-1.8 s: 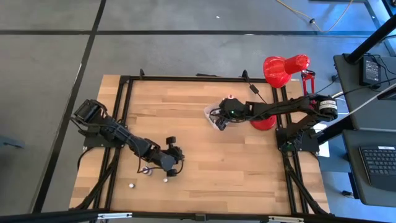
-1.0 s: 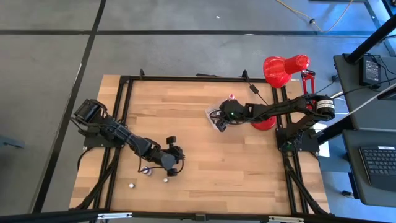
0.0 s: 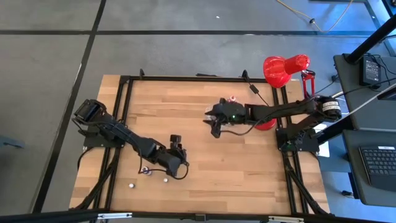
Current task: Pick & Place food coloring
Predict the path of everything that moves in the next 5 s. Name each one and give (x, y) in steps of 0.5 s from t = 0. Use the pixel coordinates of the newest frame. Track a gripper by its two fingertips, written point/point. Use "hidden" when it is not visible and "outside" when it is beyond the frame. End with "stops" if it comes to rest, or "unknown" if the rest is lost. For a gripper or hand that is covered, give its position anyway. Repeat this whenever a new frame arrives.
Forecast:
robot's left gripper: (186, 150)/(185, 158) (185, 165)/(182, 177) (173, 174)/(168, 184) (169, 176)/(165, 185) (168, 179)/(166, 183) (175, 179)/(174, 181) (197, 142)/(197, 145) (216, 115)/(216, 118) (214, 114)/(214, 117) stops
robot's right gripper: (203, 121)/(205, 115) (203, 141)/(204, 134) (206, 149)/(207, 142) (206, 151)/(207, 143) (206, 151)/(207, 143) (207, 149)/(208, 142) (221, 135)/(223, 128) (226, 132)/(230, 125) (227, 127)/(231, 120) stops

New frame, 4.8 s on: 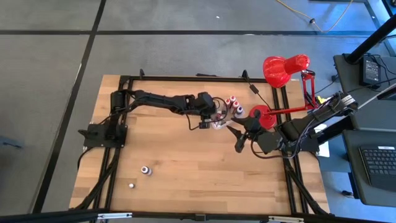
robot's left gripper: (213, 110)/(213, 113) (213, 111)/(213, 115) (211, 105)/(212, 112) (175, 136)/(176, 143) (149, 161)/(155, 165) (144, 167)/(150, 170) (144, 167)/(150, 170) (148, 163)/(154, 166) stops
robot's right gripper: (227, 126)/(231, 119) (227, 127)/(231, 120) (227, 127)/(231, 120) (226, 131)/(229, 124) (224, 138)/(226, 130) (221, 141)/(223, 133) stops

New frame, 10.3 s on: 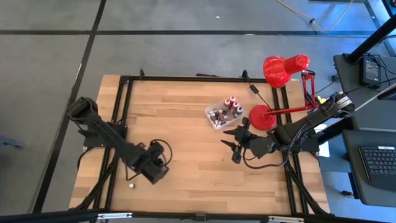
large purple food coloring bottle: hidden (194, 144) (201, 126) (203, 132) stops
robot's left gripper: (158, 158)/(161, 161) (191, 140)/(192, 144) (199, 119)/(199, 124) (201, 129)/(199, 133) (203, 130)/(201, 135) (203, 128)/(201, 135) (204, 126)/(202, 135) (193, 113)/(193, 122) (185, 115)/(185, 124) stops
robot's right gripper: (221, 141)/(223, 133) (225, 138)/(228, 131) (227, 130)/(231, 124) (225, 129)/(229, 124) (224, 131)/(229, 125) (224, 131)/(228, 126) (224, 131)/(229, 125) (216, 131)/(221, 125) (206, 131)/(210, 125) (201, 134)/(205, 128) (202, 133)/(205, 128)

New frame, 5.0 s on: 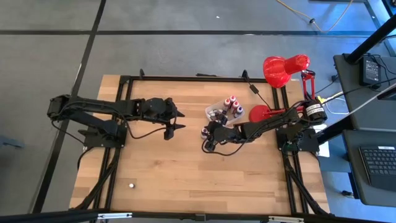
large purple food coloring bottle: (205, 133) (205, 133) (205, 133) (205, 133) (208, 125) (219, 114) (229, 112) hidden hidden hidden hidden
robot's right gripper: (202, 133)/(205, 128) (203, 134)/(205, 129) (202, 134)/(205, 129) (203, 133)/(205, 128) (203, 130)/(206, 127) (220, 110)/(224, 108) (226, 109)/(230, 107) (226, 109)/(230, 107) (225, 108)/(230, 106) (225, 111)/(230, 109) (226, 112)/(231, 110)

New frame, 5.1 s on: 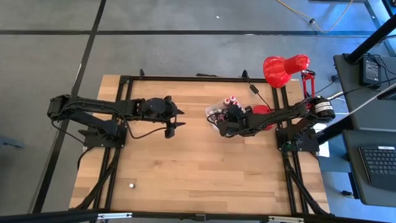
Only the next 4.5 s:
robot's left gripper: (185, 114)/(186, 123) (184, 112)/(186, 121) (184, 112)/(185, 121) (184, 112)/(185, 121) (184, 112)/(185, 121) (184, 112)/(185, 121) (184, 127)/(184, 136) (152, 154)/(157, 160) (132, 179)/(141, 181) (130, 181)/(139, 184)
robot's right gripper: (226, 112)/(231, 110) (228, 112)/(232, 110) (228, 109)/(232, 108) (227, 109)/(233, 107) (227, 106)/(235, 103) (211, 111)/(219, 105) (211, 146)/(214, 136) (212, 143)/(215, 133) (207, 140)/(210, 131) (205, 141)/(208, 131)

